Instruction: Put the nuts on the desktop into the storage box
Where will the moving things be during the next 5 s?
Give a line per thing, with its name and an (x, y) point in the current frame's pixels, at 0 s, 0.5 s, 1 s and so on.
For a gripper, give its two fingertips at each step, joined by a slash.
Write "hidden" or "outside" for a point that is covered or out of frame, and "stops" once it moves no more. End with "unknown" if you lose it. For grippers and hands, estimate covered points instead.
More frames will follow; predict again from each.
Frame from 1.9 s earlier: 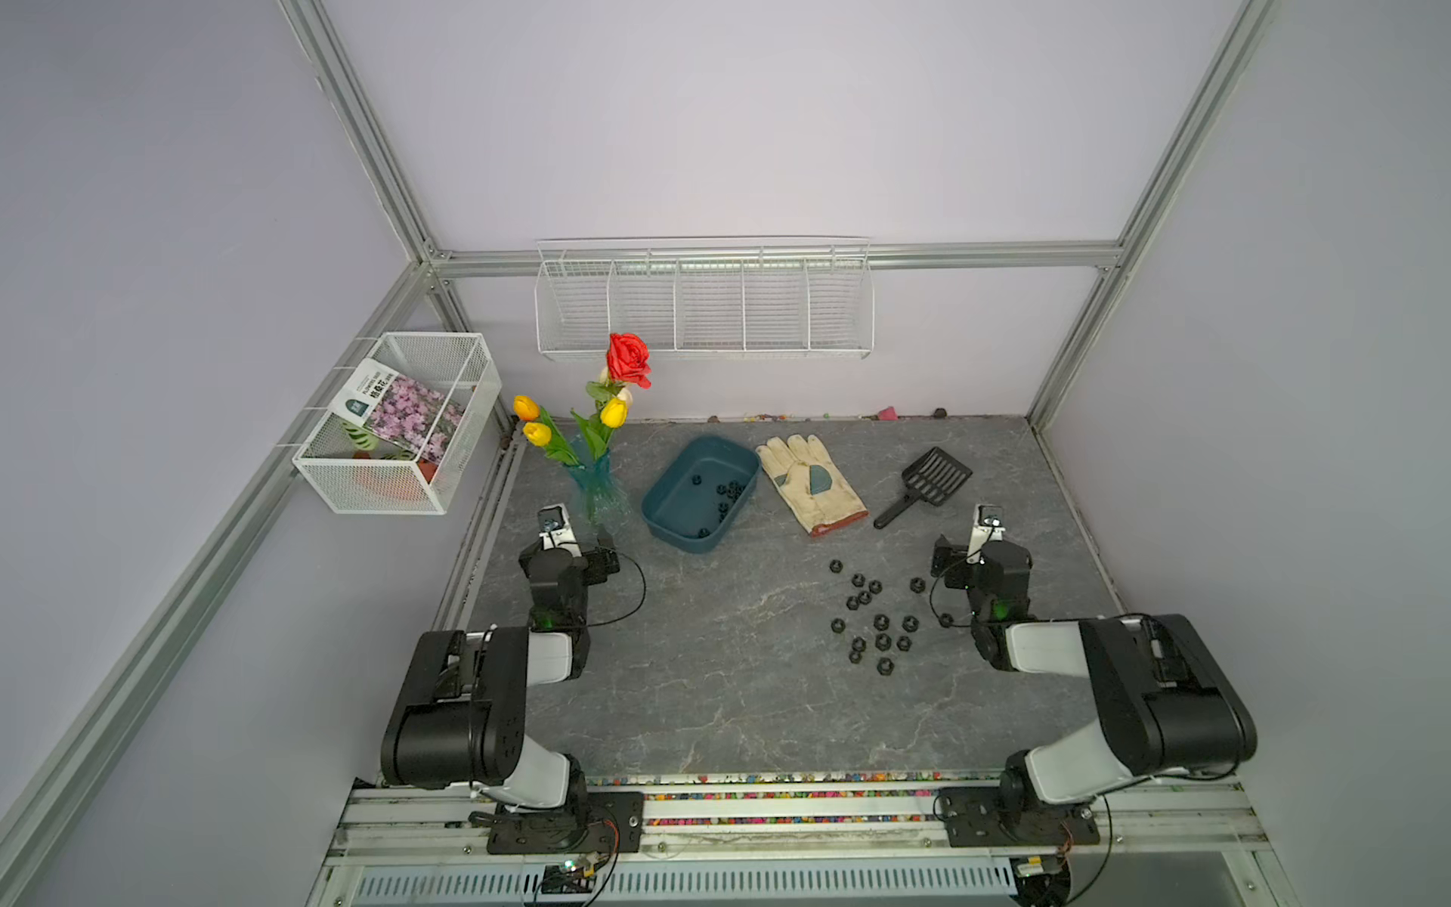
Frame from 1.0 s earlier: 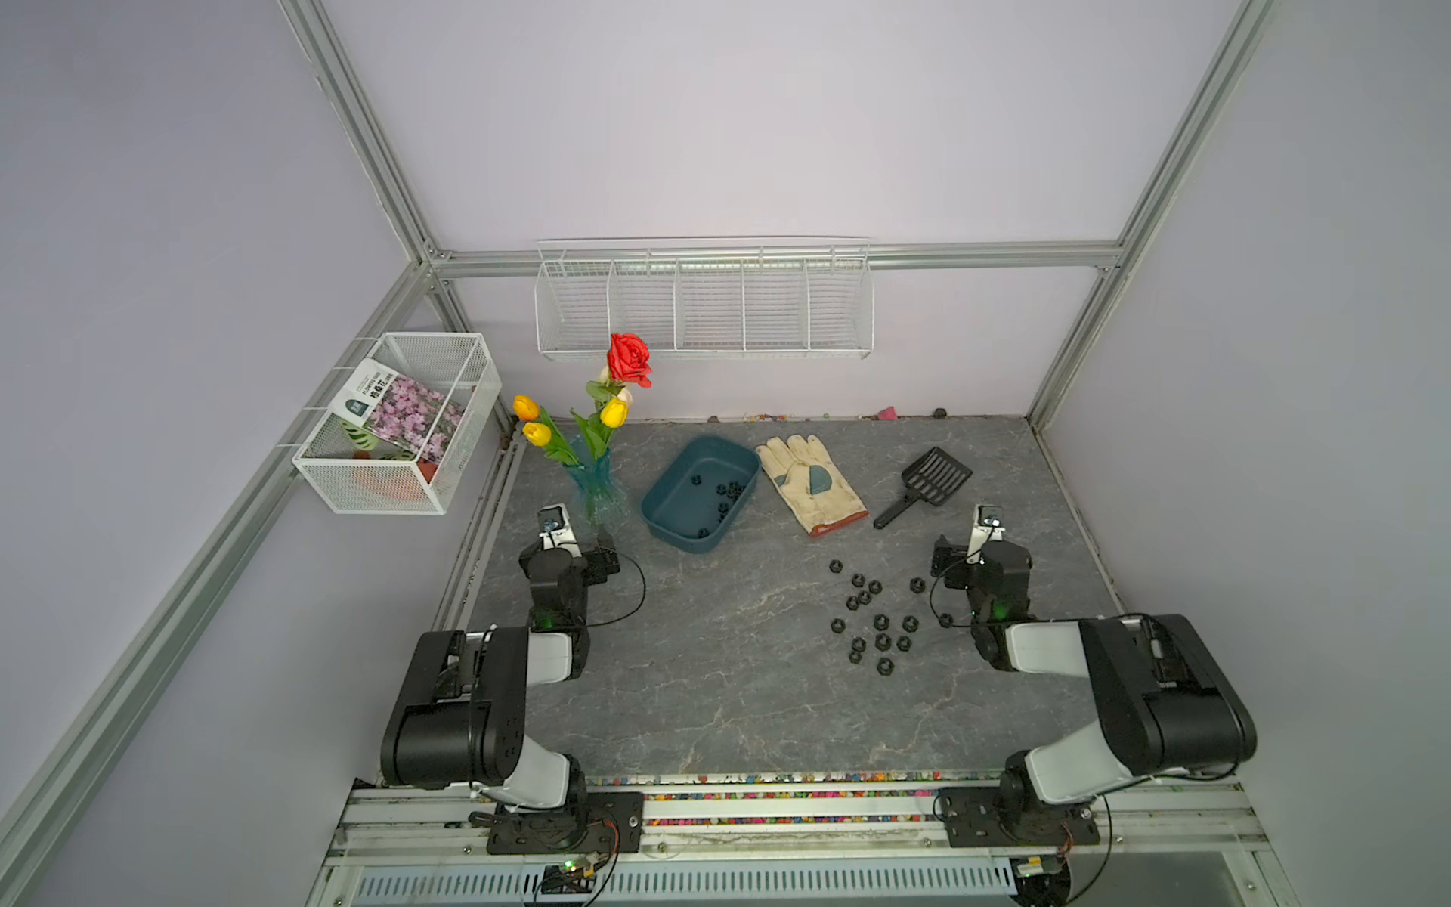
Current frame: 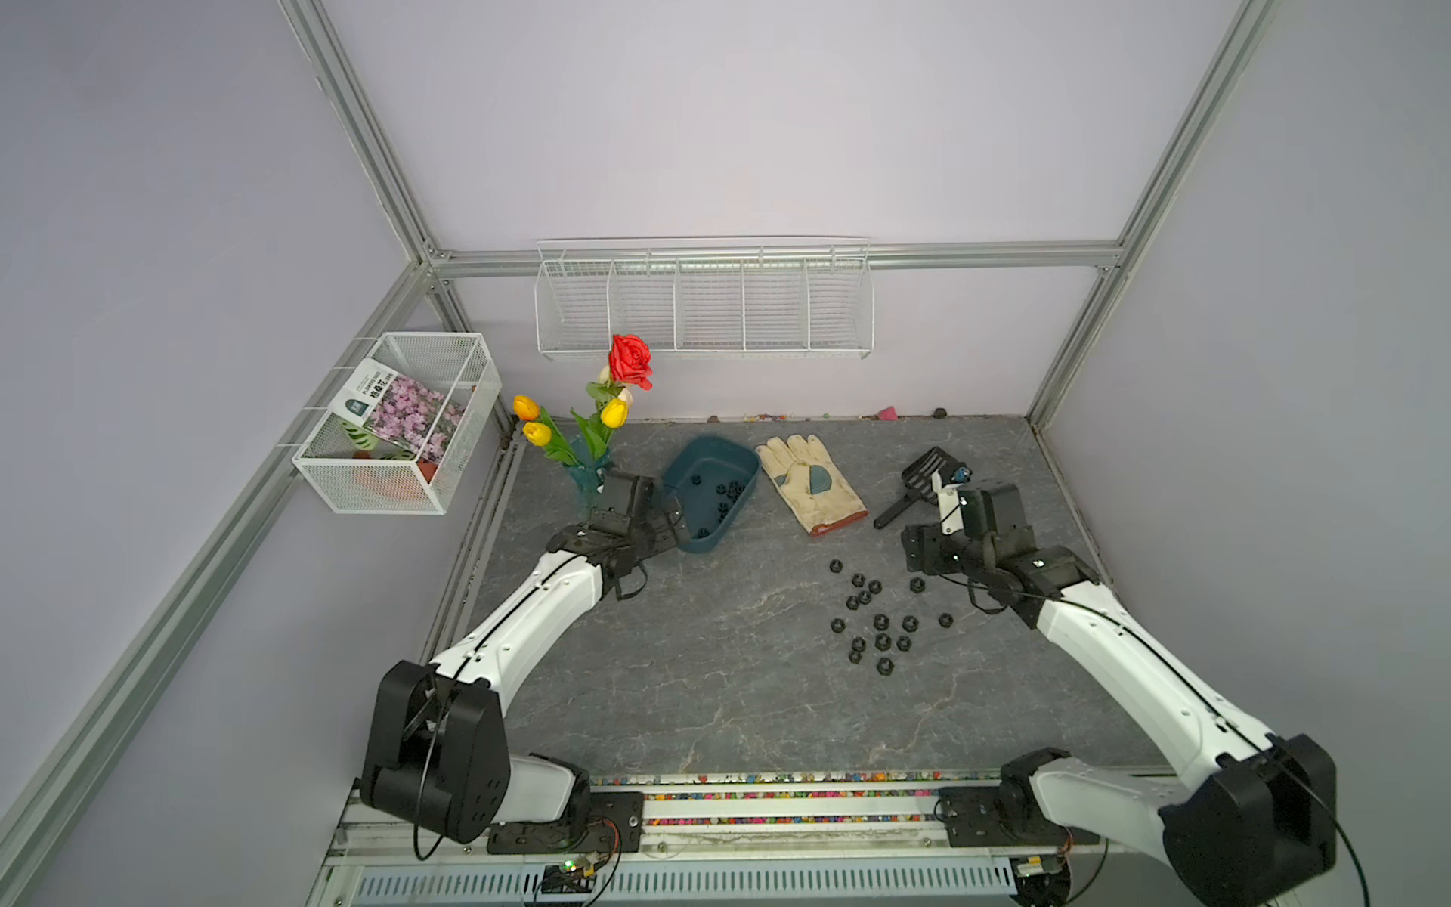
teal storage box: (701, 492) (701, 492) (701, 492) (709, 519) (717, 545) (723, 572) (723, 590) (734, 572) (739, 557) stops
left gripper: (644, 497)/(676, 533) (678, 497)/(701, 528) (682, 512)/(694, 526) (674, 538)/(686, 549) (666, 563)/(678, 571) (659, 588)/(670, 594) (658, 603)/(669, 607) (671, 578)/(682, 582) (679, 560)/(690, 564) (679, 548)/(692, 552) (670, 531)/(692, 535)
right gripper: (909, 556)/(943, 533) (891, 583)/(911, 558) (877, 590)/(893, 565) (867, 600)/(881, 574) (856, 611)/(869, 584) (841, 616)/(851, 590) (810, 599)/(817, 581) (799, 581)/(807, 570) (794, 569)/(803, 563) stops

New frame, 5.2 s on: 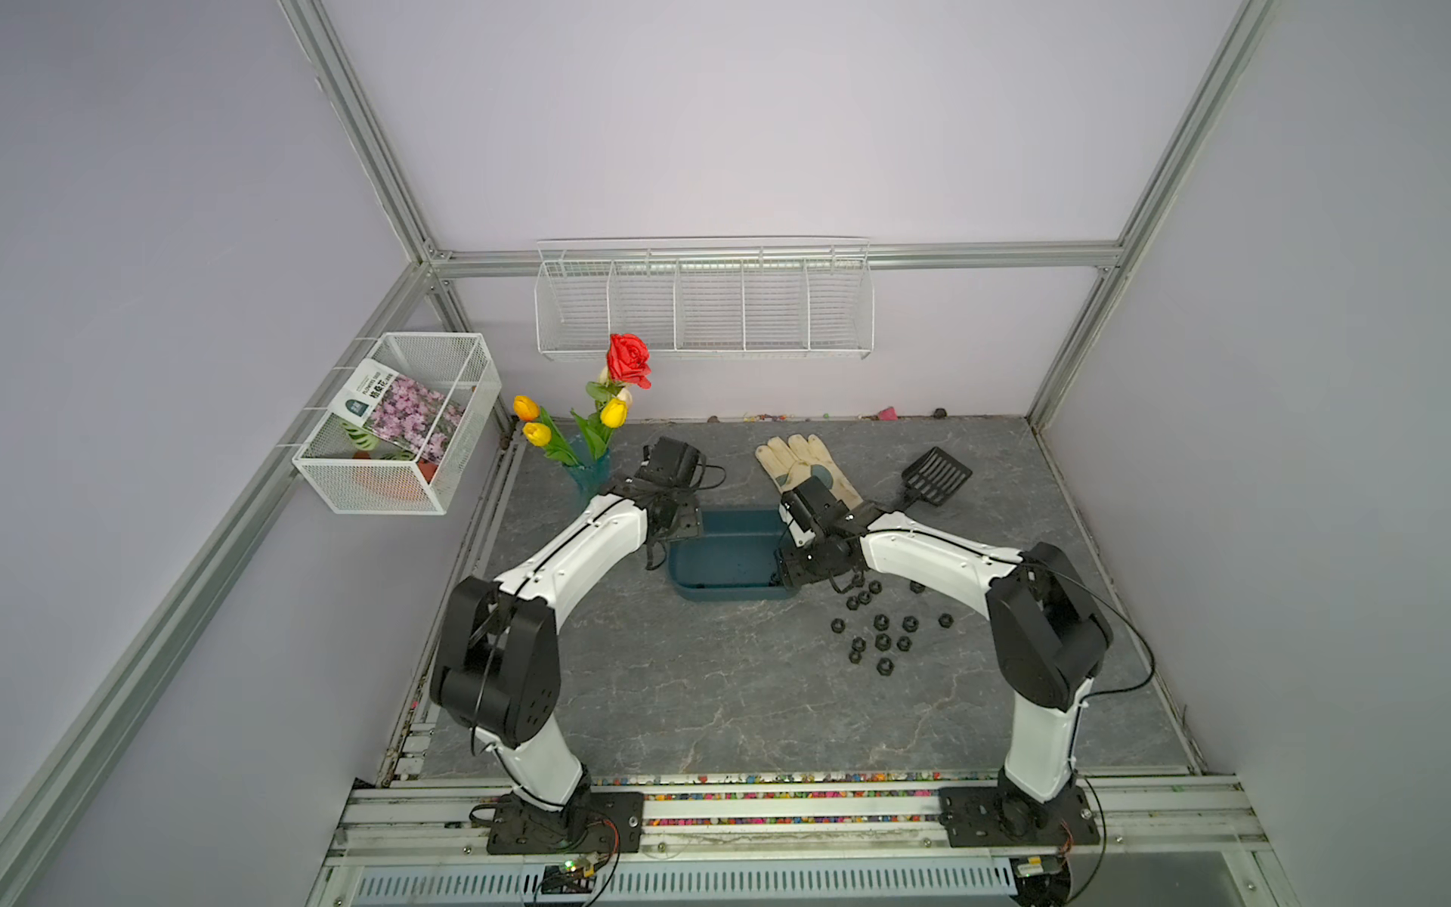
left gripper: (667, 524)/(692, 528) (687, 554)/(722, 570) (736, 610)/(767, 634) (762, 636)/(790, 661) (774, 643)/(801, 668) (770, 643)/(801, 670) (744, 636)/(785, 666) (718, 628)/(769, 662) (698, 624)/(756, 659) (687, 625)/(748, 657) (678, 626)/(741, 655)
right gripper: (789, 567)/(800, 560) (831, 564)/(854, 551) (844, 571)/(866, 558) (829, 575)/(848, 561) (826, 573)/(842, 561) (824, 566)/(838, 557) (816, 553)/(829, 544) (808, 541)/(821, 532) (793, 537)/(807, 529) (769, 549)/(783, 541) (750, 558)/(765, 551)

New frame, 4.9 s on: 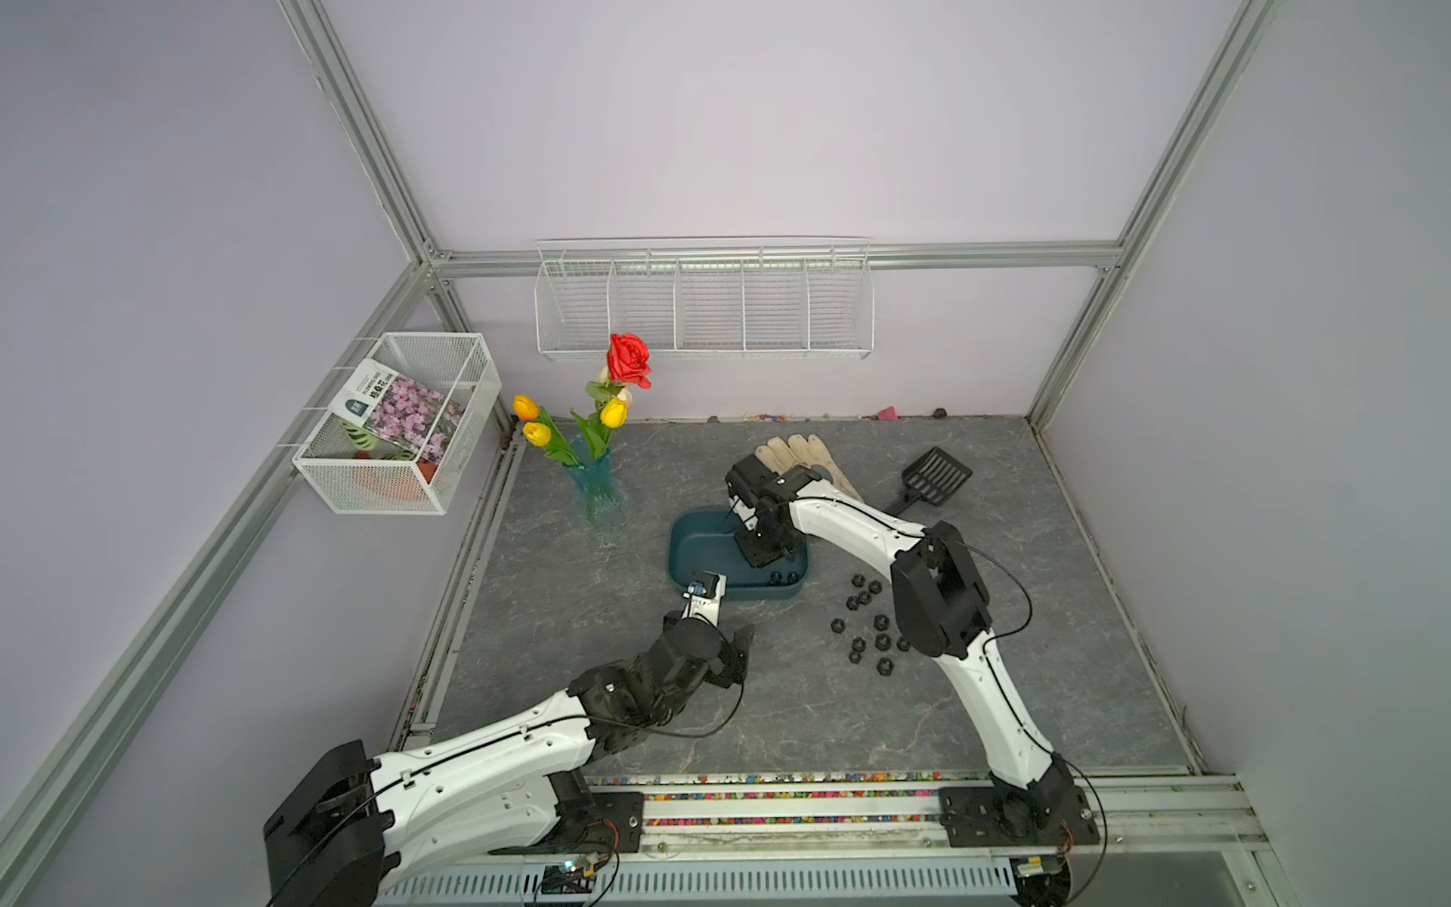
left gripper: (678, 626)/(741, 655) (678, 626)/(741, 655) (698, 617)/(758, 650) (752, 623)/(802, 655) (808, 631)/(845, 656) (824, 635)/(853, 658) (828, 637)/(855, 658) (822, 634)/(854, 656) (781, 624)/(828, 651) (709, 615)/(774, 646) (684, 619)/(754, 642)
right gripper: (750, 558)/(764, 551) (749, 560)/(768, 549) (786, 540)/(807, 529) (879, 566)/(902, 557) (903, 587)/(927, 580) (906, 587)/(927, 580) (909, 587)/(925, 580) (905, 585)/(920, 578) (867, 564)/(883, 557) (795, 536)/(811, 529) (747, 563)/(761, 556)

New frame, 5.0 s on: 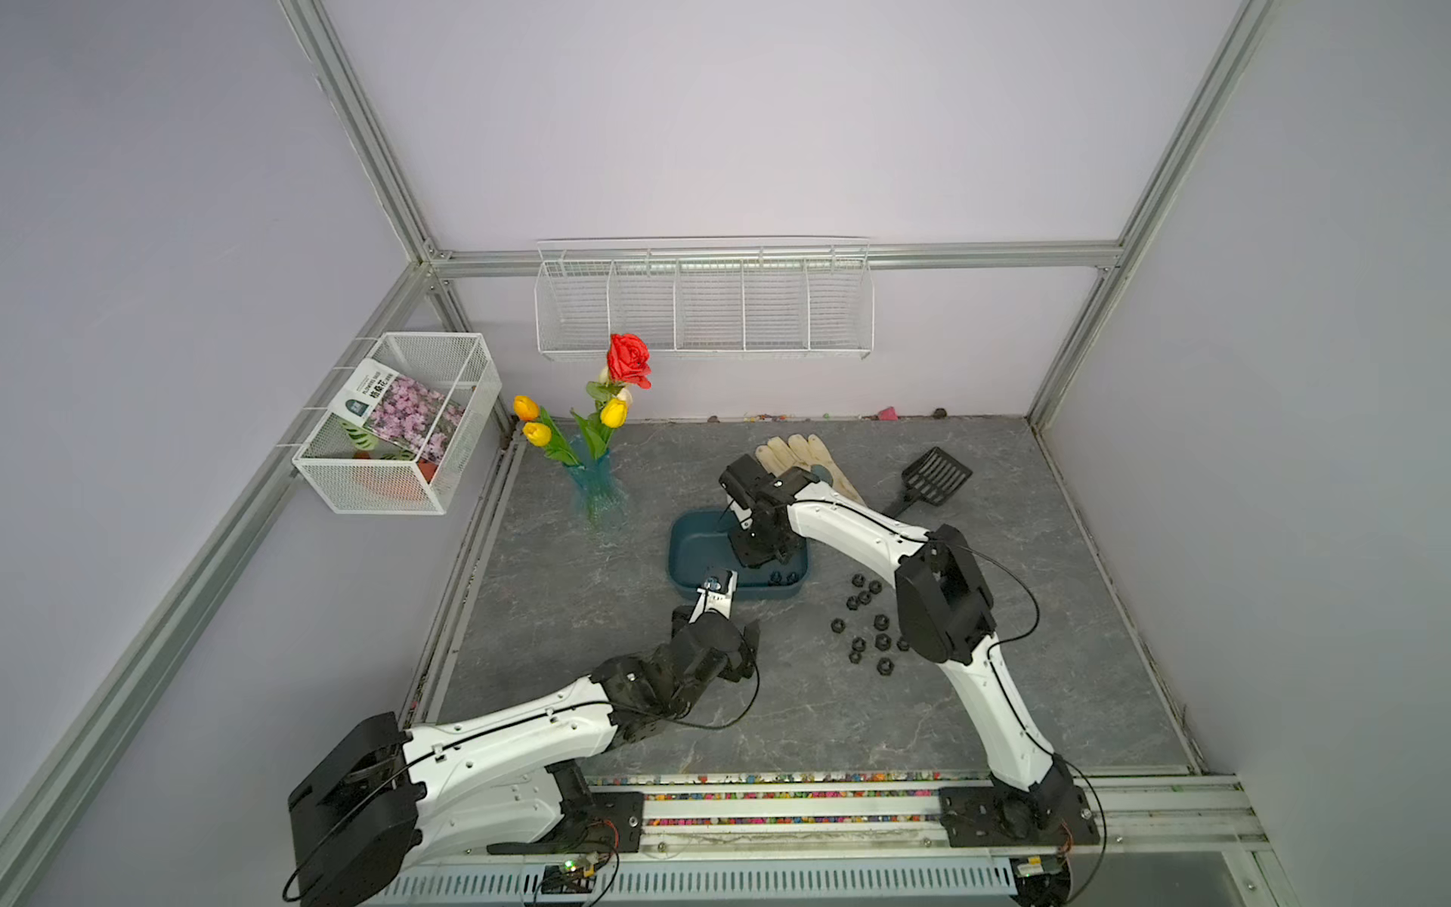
left gripper: (682, 619)/(753, 642) (683, 619)/(754, 642) (686, 619)/(757, 644) (710, 615)/(778, 642) (752, 619)/(810, 651) (769, 624)/(823, 655) (771, 624)/(825, 655) (771, 624)/(825, 655) (771, 624)/(825, 655) (759, 624)/(817, 657) (714, 617)/(782, 645)
right gripper: (744, 565)/(757, 558) (741, 567)/(758, 557) (741, 567)/(761, 556) (788, 547)/(808, 535) (866, 581)/(889, 570) (866, 592)/(889, 583) (864, 592)/(887, 583) (866, 590)/(883, 583) (866, 590)/(882, 583) (842, 576)/(858, 569) (789, 549)/(804, 542)

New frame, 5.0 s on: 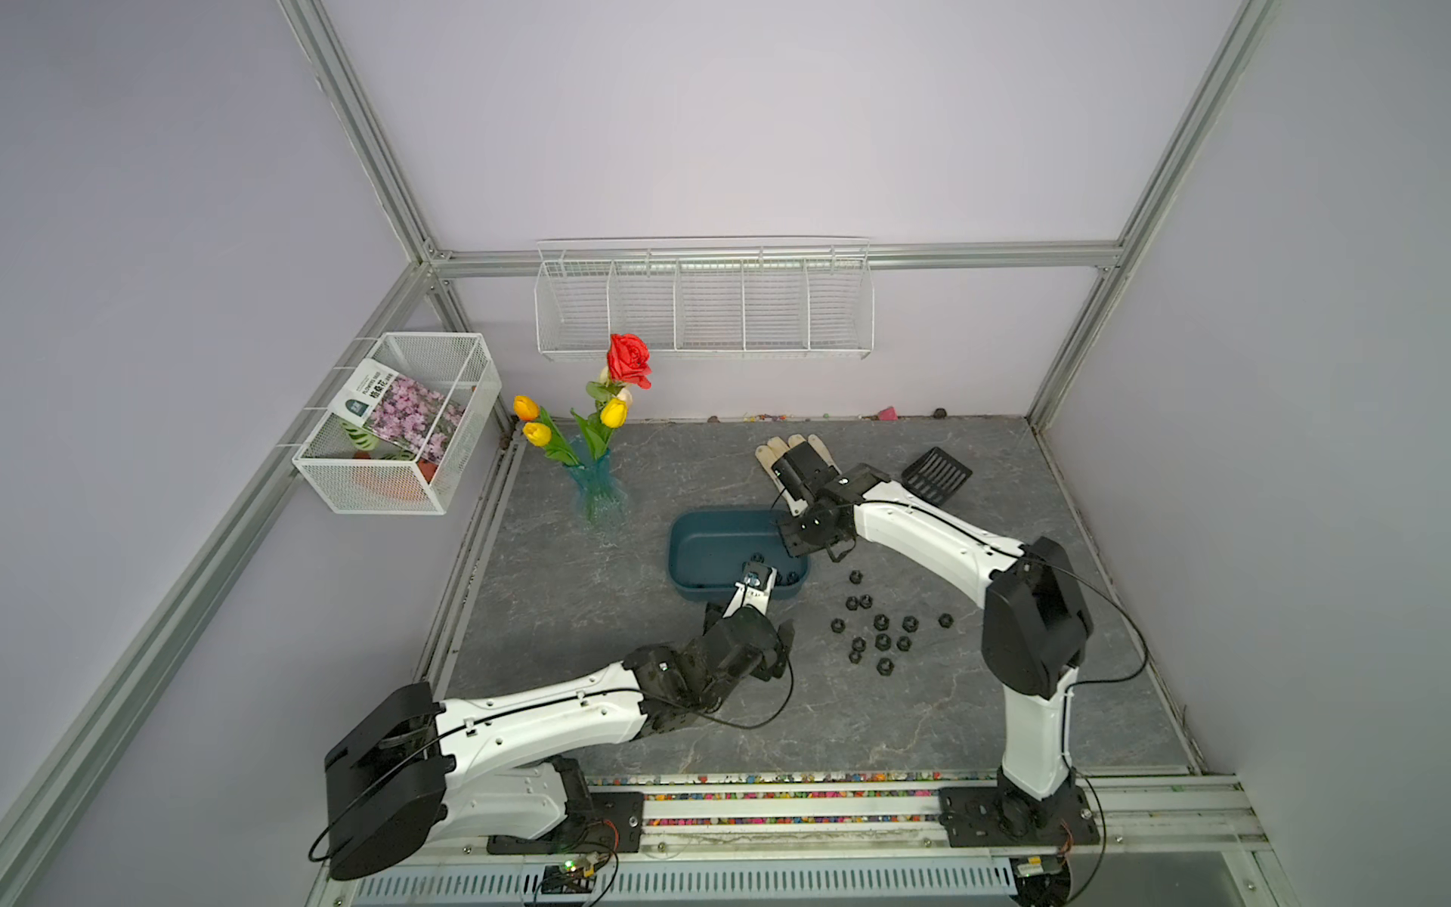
left gripper: (717, 617)/(784, 646) (685, 614)/(755, 633) (682, 617)/(755, 633) (682, 617)/(755, 633) (692, 617)/(764, 637) (728, 619)/(796, 649) (755, 619)/(821, 653) (764, 619)/(828, 653) (764, 619)/(828, 653) (753, 617)/(818, 649) (724, 611)/(794, 637)
right gripper: (791, 549)/(807, 542) (753, 556)/(766, 546) (750, 556)/(764, 546) (746, 558)/(766, 546) (755, 553)/(775, 542) (816, 571)/(837, 560) (843, 585)/(864, 574) (846, 583)/(862, 574) (846, 581)/(860, 572) (837, 573)/(851, 563) (816, 553)/(829, 544)

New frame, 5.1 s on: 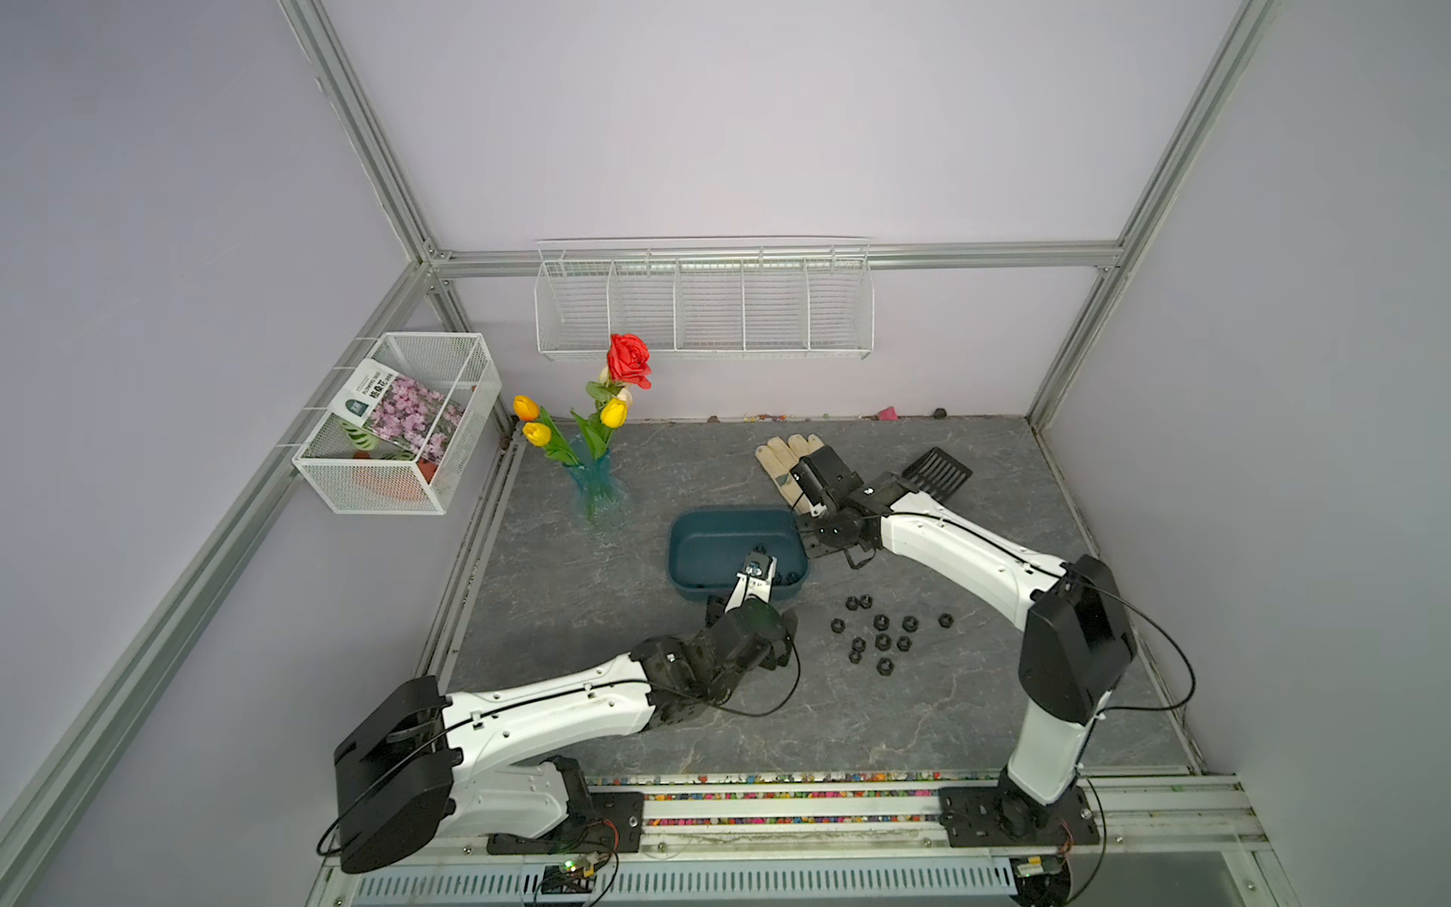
left gripper: (719, 610)/(789, 635) (687, 606)/(760, 626) (678, 610)/(751, 626) (681, 613)/(754, 629) (686, 614)/(758, 632) (712, 617)/(783, 644) (734, 621)/(803, 653) (735, 625)/(804, 657) stops
right gripper: (812, 549)/(825, 540) (758, 558)/(772, 549) (743, 570)/(758, 560) (742, 572)/(761, 560) (747, 573)/(767, 562) (798, 589)/(819, 578) (833, 615)/(856, 603) (825, 636)/(847, 622) (818, 639)/(838, 624) stops

